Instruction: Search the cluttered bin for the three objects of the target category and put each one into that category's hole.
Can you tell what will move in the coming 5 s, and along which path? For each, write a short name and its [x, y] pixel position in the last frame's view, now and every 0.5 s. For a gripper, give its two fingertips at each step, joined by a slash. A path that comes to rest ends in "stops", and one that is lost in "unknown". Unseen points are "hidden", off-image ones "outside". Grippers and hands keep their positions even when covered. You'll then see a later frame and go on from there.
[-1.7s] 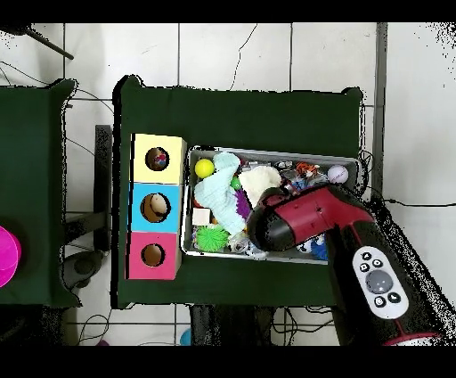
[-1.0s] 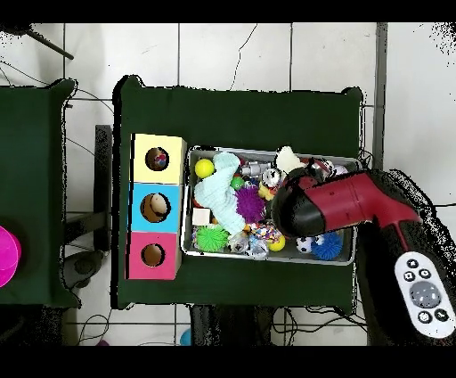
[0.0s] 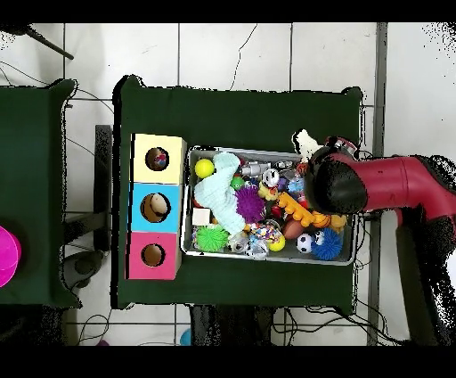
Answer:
cream knitted cloth: [313, 154] [290, 163] [288, 169] stops
multicoloured candy wrapper: [264, 233] [264, 233] [264, 233] [264, 233] hidden hidden hidden [264, 233] [264, 233] [257, 234] [238, 226]
crumpled silver-blue wrapper: [257, 248] [257, 248] [257, 248] [257, 248] [257, 248] [257, 248] hidden [233, 270] [243, 279] [235, 271] [235, 271]
gripper: [325, 148]/[325, 148] [278, 160]/[288, 149] [244, 179]/[256, 169] [248, 199]/[260, 190] [265, 218]/[277, 210] [268, 234]/[280, 227] [263, 240]/[274, 233] [264, 236]/[275, 229] [272, 232]/[272, 232] [262, 245]/[262, 245] [240, 245]/[240, 245]

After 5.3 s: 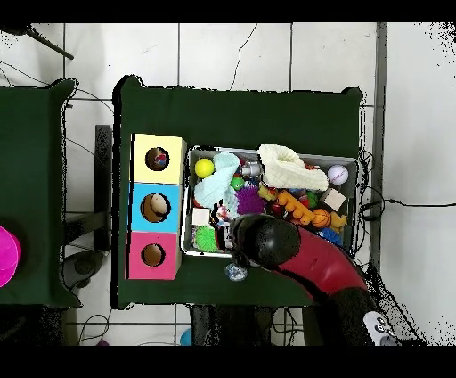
multicoloured candy wrapper: [226, 217] [195, 202] [167, 185] [157, 164] [163, 151] [166, 138] [152, 135] [145, 135] [151, 141] [158, 149] [160, 159]
gripper: [230, 232]/[230, 232] [202, 218]/[202, 218] [176, 202]/[176, 202] [167, 183]/[167, 183] [176, 166]/[176, 166] [177, 154]/[177, 154] [158, 147]/[158, 147] [151, 158]/[151, 158] [158, 164]/[158, 164] [165, 168]/[165, 168] [168, 181]/[168, 181]

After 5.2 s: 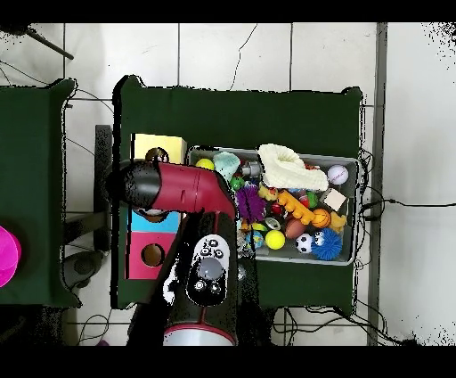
multicoloured candy wrapper: [160, 164] [161, 166] [157, 165] [151, 158] [152, 155] [155, 149] [158, 152] [156, 153] stops
gripper: [168, 187]/[168, 187] [167, 192]/[167, 192] [162, 187]/[162, 187] [157, 179]/[157, 179] [158, 175]/[158, 175] [162, 163]/[162, 163] [164, 166]/[164, 166] [162, 169]/[162, 169] [160, 169]/[160, 169] [152, 169]/[166, 170] [150, 171]/[165, 171]

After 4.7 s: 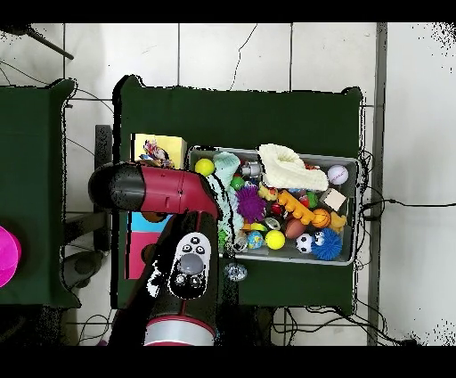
gripper: [151, 169]/[166, 170] [149, 174]/[164, 175] [143, 189]/[159, 189] [139, 184]/[156, 184] [147, 174]/[147, 174] [146, 160]/[146, 160] [153, 145]/[153, 145] [157, 136]/[157, 136] [164, 140]/[164, 140] [173, 148]/[173, 148] [173, 148]/[173, 148]

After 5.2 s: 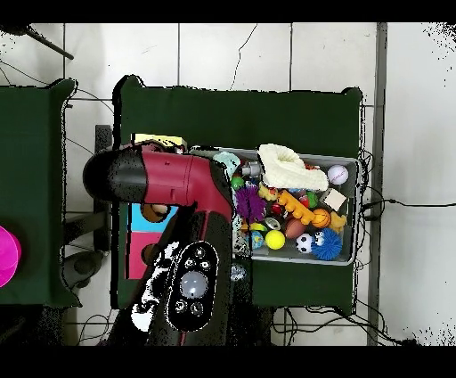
gripper: [172, 148]/[172, 148] [170, 147]/[170, 147] [169, 149]/[169, 149] [168, 156]/[168, 156] [159, 159]/[159, 159] [148, 160]/[148, 160] [149, 159]/[149, 159] [153, 156]/[153, 156] [155, 152]/[155, 152] [164, 155]/[164, 155] [169, 157]/[169, 157]

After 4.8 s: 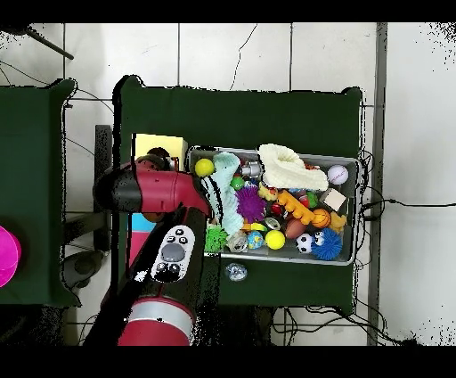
gripper: [168, 157]/[168, 157] [169, 156]/[169, 156] [160, 169]/[160, 169] [155, 180]/[155, 180] [185, 171]/[185, 171] [238, 153]/[239, 153] [244, 155]/[260, 155] [233, 162]/[248, 162] [222, 167]/[237, 167] [217, 167]/[231, 167] [216, 172]/[230, 170]

